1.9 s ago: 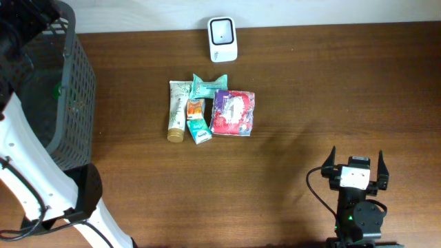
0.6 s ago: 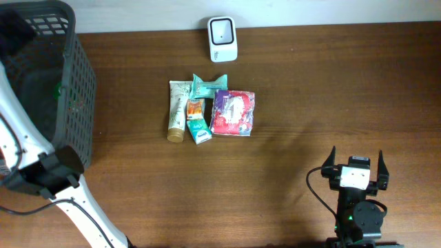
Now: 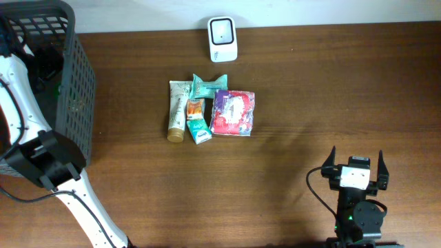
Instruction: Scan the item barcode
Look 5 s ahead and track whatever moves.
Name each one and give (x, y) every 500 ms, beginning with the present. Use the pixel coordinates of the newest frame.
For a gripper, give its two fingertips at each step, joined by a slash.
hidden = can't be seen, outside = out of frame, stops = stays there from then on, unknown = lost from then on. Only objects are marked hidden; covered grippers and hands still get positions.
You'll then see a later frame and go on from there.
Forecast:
green-lidded jar: (67, 95) (59, 88) (51, 81) (46, 51) (93, 26) (215, 62) (271, 103) (277, 121) stops
robot's left gripper: (41, 90)/(66, 69) (55, 104)/(77, 86) (53, 97)/(68, 85) outside/(6, 30) (96, 30)/(118, 20) (208, 56)/(230, 55) (267, 97)/(289, 104) (266, 75)/(297, 84) (188, 37)/(228, 36) (149, 45)/(184, 32) (147, 45)/(182, 33)

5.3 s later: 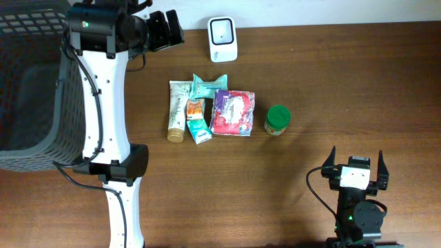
robot's left gripper: (146, 45)/(182, 33) (127, 42)/(166, 34) (125, 57)/(163, 51) (126, 80)/(161, 75) stops
robot's right gripper: (337, 148)/(377, 151) (337, 148)/(377, 152) (337, 148)/(377, 151) (337, 148)/(377, 151) (282, 180)/(315, 149) (286, 136)/(313, 106) (276, 119)/(287, 94) (290, 106)/(322, 102) (267, 126)/(298, 128) (268, 120)/(310, 117) (254, 106)/(295, 105)

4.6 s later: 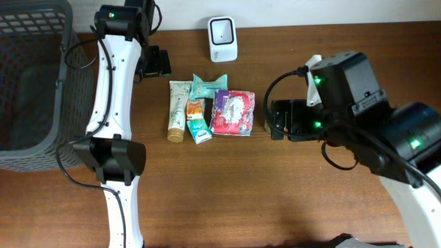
green-lidded jar: (277, 121) (277, 121) (277, 121) (277, 121) (277, 121) (277, 121) (277, 121) (277, 121) (298, 121) (308, 121) (314, 122)
robot's right gripper: (267, 115)/(310, 112) (247, 106)/(288, 105) (231, 95)/(269, 94) (217, 96)/(251, 96) (265, 101)/(298, 108) (266, 109)/(298, 115) (261, 115)/(292, 121) (263, 114)/(294, 118) (291, 113)/(316, 117) (252, 92)/(281, 95) (234, 117)/(251, 121)

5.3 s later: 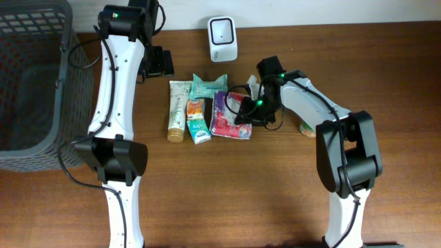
red and purple packet: (232, 115) (274, 118) (249, 124) (234, 128) (235, 126) (238, 124) (237, 124) (234, 96) (240, 78) (257, 76) (265, 70)
robot's right gripper: (236, 123)/(244, 124) (281, 116)/(281, 116) (219, 130)/(244, 127) (238, 113)/(267, 110) (245, 133)/(248, 133) (272, 101)/(280, 100) (255, 129)/(269, 130) (249, 120)/(249, 120) (230, 56)/(230, 56) (252, 64)/(263, 61) (286, 66)/(311, 82)

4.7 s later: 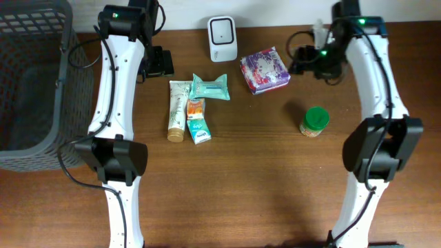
green-lidded jar: (314, 122) (314, 122) (323, 122) (335, 123) (338, 123) (338, 123) (338, 123) hidden hidden (338, 123) (338, 123)
red and purple packet: (265, 70) (265, 70) (265, 70) (265, 70) (254, 68) (243, 67) (242, 69) (284, 92) (271, 112) (255, 118) (250, 108)
robot's right gripper: (289, 71)/(311, 74) (281, 103)/(293, 106) (302, 124)/(309, 125) (273, 69)/(285, 85) (265, 84)/(265, 84) (257, 72)/(257, 72) (250, 71)/(250, 71) (308, 86)/(308, 86) (244, 117)/(267, 106) (268, 105)/(289, 107) (261, 101)/(261, 101)

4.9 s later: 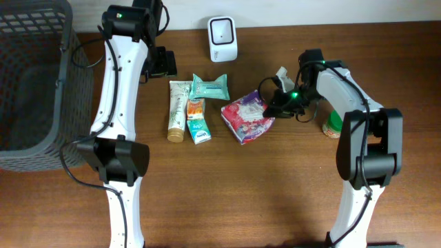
green-lidded jar: (338, 123) (338, 123) (338, 123) (338, 123) (338, 123) (338, 123) (316, 120) (294, 118) (263, 115) stops
red and purple packet: (249, 117) (256, 70) (288, 42) (424, 90) (423, 101) stops
robot's right gripper: (266, 115)/(266, 115) (243, 29)/(243, 29) (345, 30)/(345, 30) outside (378, 55)/(389, 75) (330, 102)/(362, 114) (322, 113)/(344, 124) (302, 114)/(318, 120) (253, 119)/(280, 110) (255, 101)/(279, 119) (253, 101)/(272, 105)

